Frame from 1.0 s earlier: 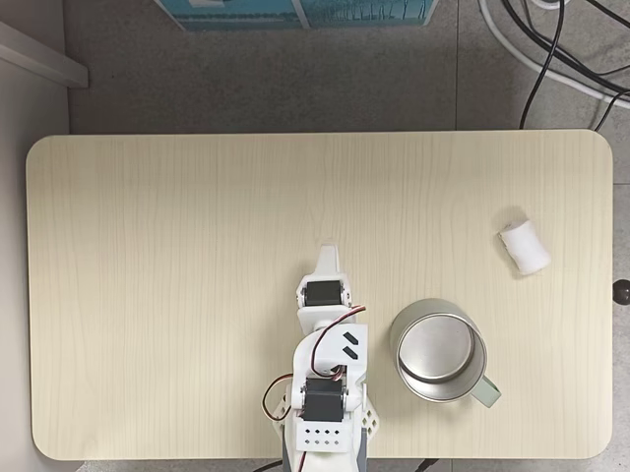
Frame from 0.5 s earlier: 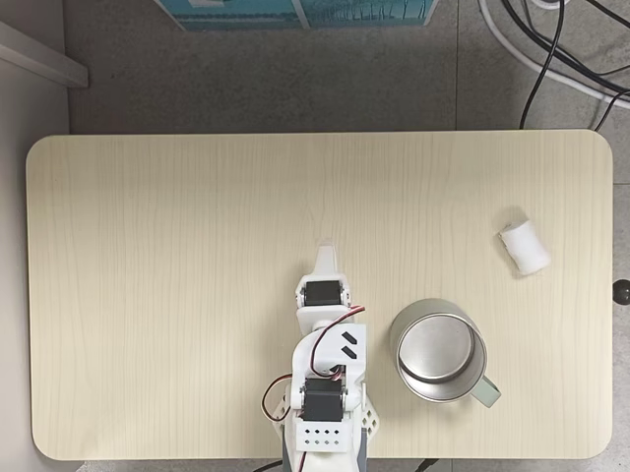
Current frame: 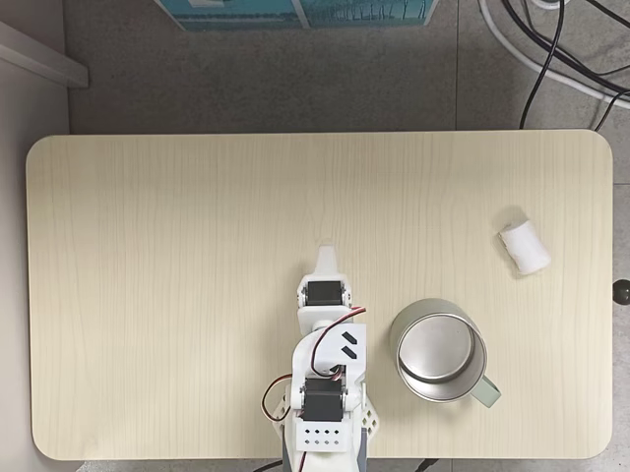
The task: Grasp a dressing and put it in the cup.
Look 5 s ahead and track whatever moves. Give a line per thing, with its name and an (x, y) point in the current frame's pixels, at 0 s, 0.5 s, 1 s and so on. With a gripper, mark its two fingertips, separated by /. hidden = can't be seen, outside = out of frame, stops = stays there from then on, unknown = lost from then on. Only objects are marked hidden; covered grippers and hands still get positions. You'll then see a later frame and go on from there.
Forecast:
white gauze dressing roll: (525, 247) (525, 247) (525, 247) (525, 247) (525, 247) hidden hidden hidden (448, 359) (440, 356) (426, 350)
white robot gripper: (327, 239)/(327, 245) (387, 233)/(384, 240) (443, 229)/(434, 244) (498, 226)/(477, 254) (543, 226)/(514, 262) (548, 237)/(524, 266) (540, 260)/(521, 281) (486, 318)/(469, 340) (454, 348)/(437, 371) (454, 341)/(432, 370) (469, 324)/(429, 373)

